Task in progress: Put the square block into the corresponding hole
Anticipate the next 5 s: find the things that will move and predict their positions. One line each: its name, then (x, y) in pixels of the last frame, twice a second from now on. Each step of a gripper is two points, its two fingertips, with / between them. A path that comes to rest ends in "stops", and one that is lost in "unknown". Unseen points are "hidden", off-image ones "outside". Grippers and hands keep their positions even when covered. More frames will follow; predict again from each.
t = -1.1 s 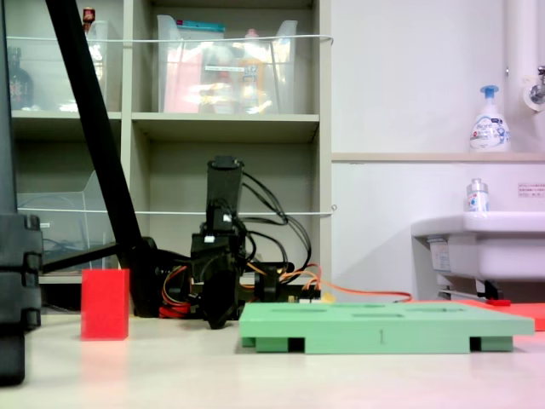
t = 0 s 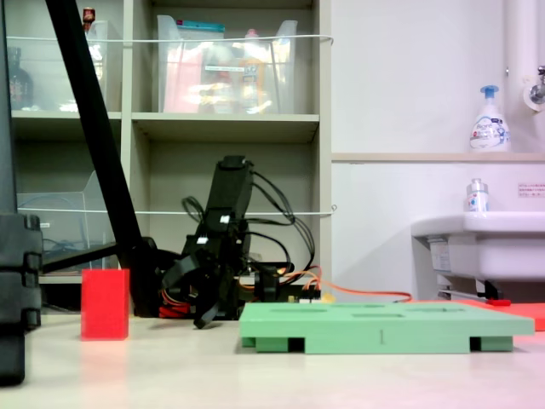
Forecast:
red square block: (105, 304) (105, 304) (105, 304) (105, 304) (107, 304) (111, 303) (119, 290) (169, 257) (289, 251) (335, 264) (354, 269)
black robot gripper: (198, 325)/(212, 322) (135, 252)/(195, 262) (104, 225)/(166, 240) (64, 249)/(141, 260) (58, 273)/(134, 282) (77, 293)/(135, 291) (93, 282)/(147, 281) (144, 252)/(201, 259) (261, 250)/(318, 253) (305, 267)/(362, 265) (324, 274)/(382, 270)

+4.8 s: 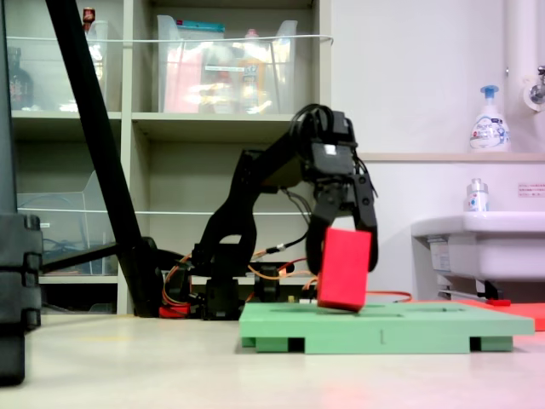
red square block: (344, 269) (364, 270) (373, 273) (373, 273) (375, 277) (378, 286) (381, 296) (380, 310) stops
black robot gripper: (314, 273)/(371, 270) (333, 276)/(391, 270) (342, 279)/(400, 272) (343, 280)/(401, 273) (344, 284)/(403, 276) (348, 293)/(406, 286) (350, 303)/(408, 295) (339, 313)/(410, 306) (307, 259)/(416, 266) (207, 14)/(213, 22) (192, 254)/(204, 257)

